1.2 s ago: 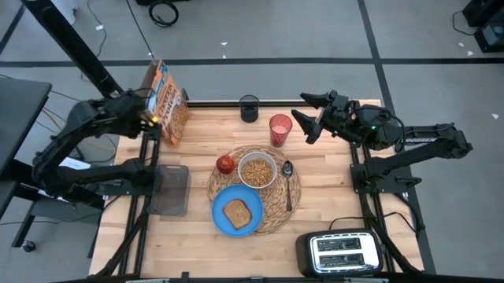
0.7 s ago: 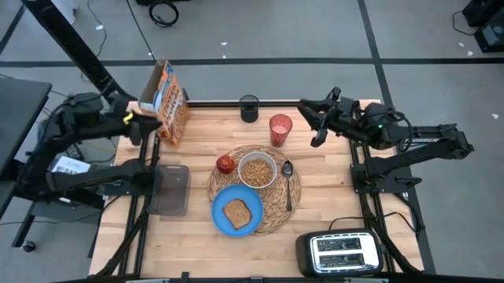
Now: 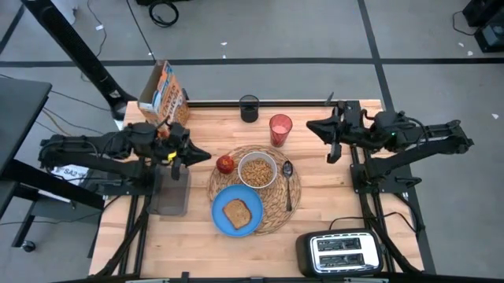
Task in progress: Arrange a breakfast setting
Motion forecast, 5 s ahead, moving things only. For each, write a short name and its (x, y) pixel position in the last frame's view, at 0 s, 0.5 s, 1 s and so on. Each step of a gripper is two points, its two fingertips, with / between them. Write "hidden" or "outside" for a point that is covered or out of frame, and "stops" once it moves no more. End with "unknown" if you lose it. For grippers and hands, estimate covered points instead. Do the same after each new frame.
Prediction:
robot's left gripper: (211, 156)/(211, 157) (220, 152)/(220, 153) (213, 158)/(213, 159) (207, 160)/(207, 161) (200, 166)/(200, 167) (196, 170)/(196, 171) stops
robot's right gripper: (305, 125)/(305, 124) (303, 140)/(303, 138) (324, 142)/(324, 141) (325, 145)/(325, 144) (318, 155)/(318, 154) (314, 158)/(314, 157) stops

